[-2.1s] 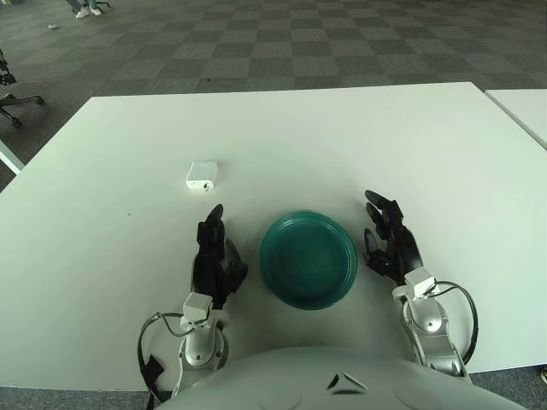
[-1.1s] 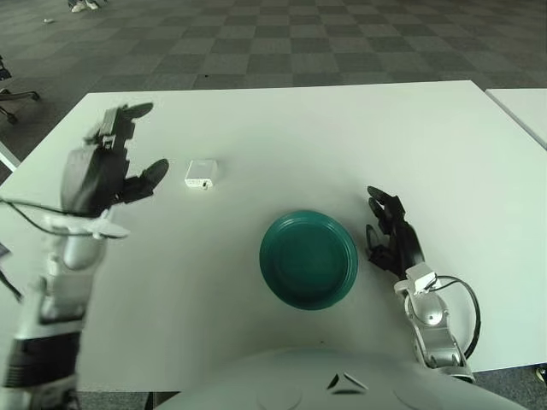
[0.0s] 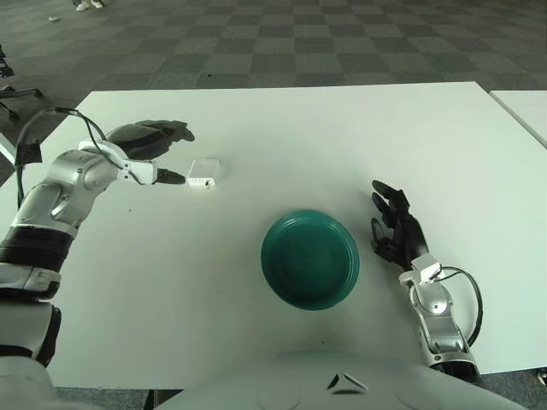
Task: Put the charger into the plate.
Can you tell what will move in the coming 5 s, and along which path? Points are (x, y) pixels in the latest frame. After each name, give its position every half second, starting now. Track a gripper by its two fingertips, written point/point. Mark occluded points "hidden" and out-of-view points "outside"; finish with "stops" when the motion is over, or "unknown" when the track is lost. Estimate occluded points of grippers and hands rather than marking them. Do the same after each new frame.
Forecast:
left gripper: (185, 180)/(193, 138) (182, 177)/(190, 139) (183, 182)/(190, 146) (187, 182)/(191, 147) (195, 181)/(198, 146) (195, 180)/(196, 145) (201, 179)/(200, 144) (202, 180)/(200, 148) (205, 182)/(201, 152) (206, 183)/(202, 155) (208, 184)/(203, 158)
right gripper: (373, 218)/(373, 181) (374, 215)/(374, 179) (376, 215)/(376, 179) (377, 214)/(378, 178) (379, 213)/(380, 177) (380, 212)/(383, 177) (380, 212)/(384, 177) (382, 212)/(386, 177) (383, 217)/(387, 181) (384, 221)/(388, 184) (385, 224)/(390, 187)

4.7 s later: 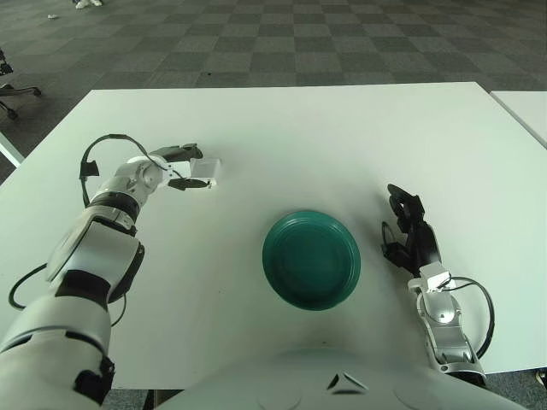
white charger: (203, 174) (204, 173) (205, 173) (206, 173) (209, 172) (206, 171) (203, 171) (205, 171) (211, 166) (226, 152) (251, 156)
left gripper: (207, 184)/(203, 156) (209, 184)/(203, 160) (211, 183)/(205, 160) (214, 183)/(208, 160) (218, 181)/(211, 159) (213, 182)/(210, 158) (207, 183)/(210, 158) (206, 184)/(212, 158) (211, 178)/(218, 152) (224, 167)/(237, 139) (246, 173)/(264, 141)
right gripper: (384, 222)/(389, 184) (385, 225)/(391, 188) (387, 225)/(395, 188) (391, 224)/(401, 189) (398, 220)/(408, 188) (398, 217)/(407, 185) (398, 213)/(406, 182) (397, 209)/(405, 179) (399, 207)/(407, 177) stops

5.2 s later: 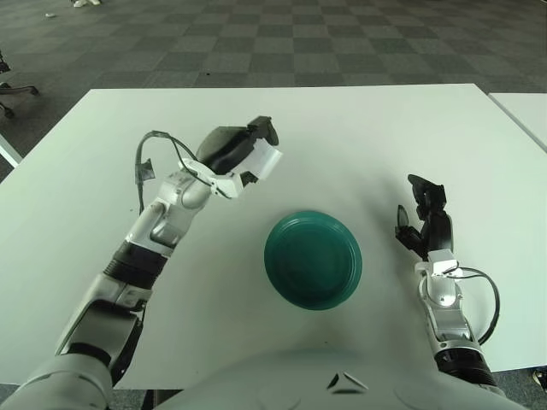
white charger: (262, 160) (292, 211) (302, 233) (309, 253) (310, 261) (312, 263) (318, 266) (323, 266) stops
left gripper: (256, 177)/(276, 143) (282, 225)/(310, 197) (291, 245)/(322, 222) (295, 263)/(331, 243) (295, 267)/(334, 251) (297, 272)/(334, 251) (304, 278)/(340, 243) (308, 274)/(350, 228) (312, 239)/(338, 177) (263, 217)/(253, 149) (221, 214)/(218, 179)

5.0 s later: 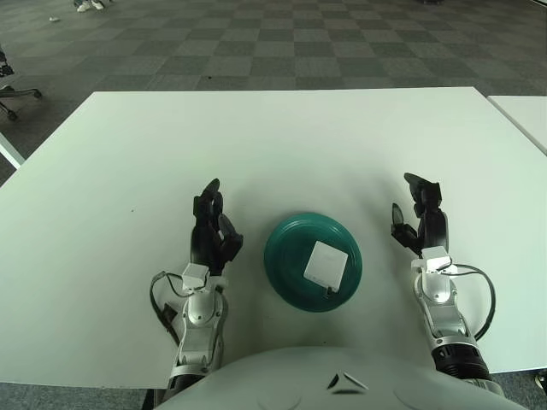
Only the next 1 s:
left gripper: (221, 214)/(218, 179) (215, 220)/(212, 182) (215, 233)/(211, 193)

